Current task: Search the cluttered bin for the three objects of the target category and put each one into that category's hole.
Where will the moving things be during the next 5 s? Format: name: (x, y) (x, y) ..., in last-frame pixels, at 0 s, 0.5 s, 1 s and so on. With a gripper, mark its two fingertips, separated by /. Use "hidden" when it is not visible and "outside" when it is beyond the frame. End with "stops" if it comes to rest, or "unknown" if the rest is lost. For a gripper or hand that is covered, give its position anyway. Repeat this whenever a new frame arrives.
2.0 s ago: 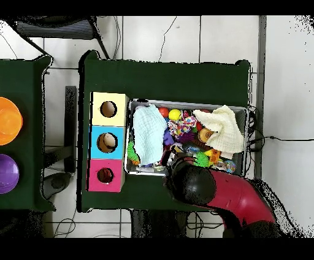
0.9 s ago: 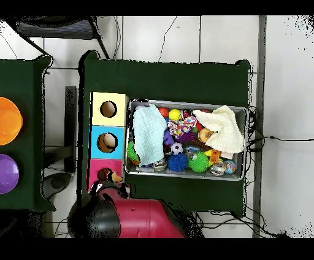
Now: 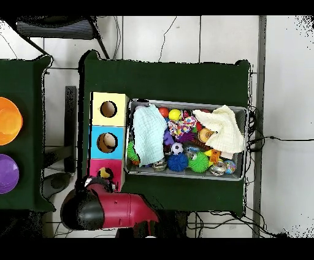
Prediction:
tan toy animal: (103, 174) (108, 173) (110, 172) (112, 172) (113, 171) hidden hidden hidden hidden hidden hidden
gripper: (105, 177)/(105, 178) (109, 178)/(109, 178) (107, 174)/(117, 176) (108, 174)/(118, 176) (109, 173)/(119, 176) (111, 171)/(122, 174) (115, 168)/(125, 172) (114, 166)/(125, 170) (125, 155)/(135, 159) (145, 149)/(155, 154) (173, 146)/(182, 151)

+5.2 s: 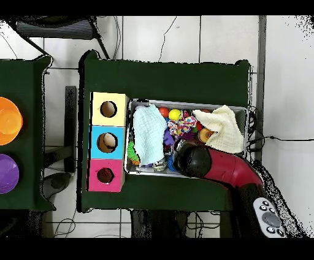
gripper: (181, 144)/(190, 149) (195, 135)/(204, 139) (201, 126)/(209, 129) (204, 121)/(212, 124) (208, 120)/(217, 124) (216, 121)/(216, 121) (217, 118)/(217, 118) (222, 111)/(232, 114) (221, 111)/(231, 114) (212, 123)/(221, 126) (211, 123)/(220, 126)

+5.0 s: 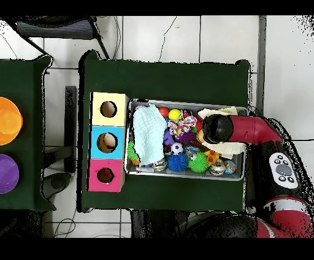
cream cloth: (223, 131) (223, 131) (224, 130) (223, 129) (220, 126) (218, 126) (208, 133) (189, 150) (182, 150) (178, 150) (172, 150)
pale yellow toy animal: hidden hidden hidden hidden hidden hidden hidden hidden (180, 148) (164, 148) (151, 147)
gripper: (211, 123)/(220, 126) (217, 124)/(217, 124) (221, 126)/(221, 126) (225, 130)/(225, 130) (225, 130)/(225, 130) (224, 131)/(224, 131) (215, 138)/(215, 138) (197, 153)/(197, 153) (188, 152)/(188, 152) (172, 150)/(172, 150) (155, 149)/(155, 149)

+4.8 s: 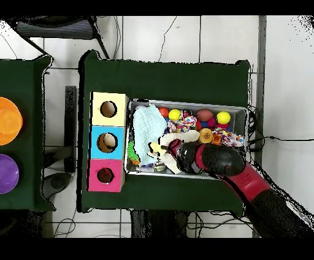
cream cloth: (176, 150) (166, 150) (158, 150) stops
pale yellow toy animal: (156, 148) (142, 146) (130, 144) stops
gripper: (159, 150)/(159, 150) (139, 146)/(139, 146) (132, 145)/(138, 149) (136, 143)/(143, 146) (153, 127)/(162, 128) (162, 117)/(172, 117) (154, 136)/(164, 138) (139, 147)/(149, 149) (137, 146)/(147, 150) (144, 145)/(153, 149) (143, 146)/(152, 152)

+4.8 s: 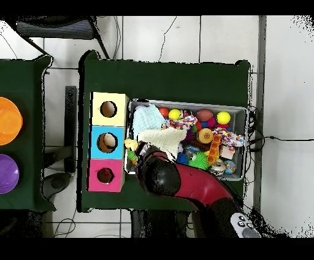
gripper: (145, 144)/(154, 148) (139, 152)/(147, 158) (129, 165)/(137, 171) (130, 168)/(136, 175) (128, 160)/(134, 167) (125, 158)/(131, 165) (126, 157)/(133, 164) (127, 156)/(133, 163) (127, 155)/(133, 162) (127, 152)/(133, 159) (124, 150)/(131, 157)

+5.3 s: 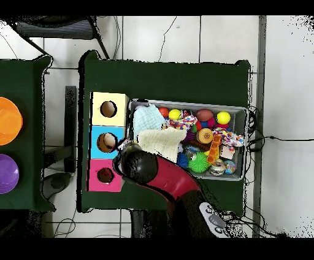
gripper: (124, 144)/(131, 151) (129, 136)/(136, 144) (134, 134)/(140, 141) (136, 139)/(143, 146) (135, 147)/(142, 154) (138, 146)/(145, 153) (143, 143)/(149, 150) (138, 144)/(145, 152) (135, 146)/(142, 154) (136, 143)/(142, 150) (135, 143)/(141, 150)

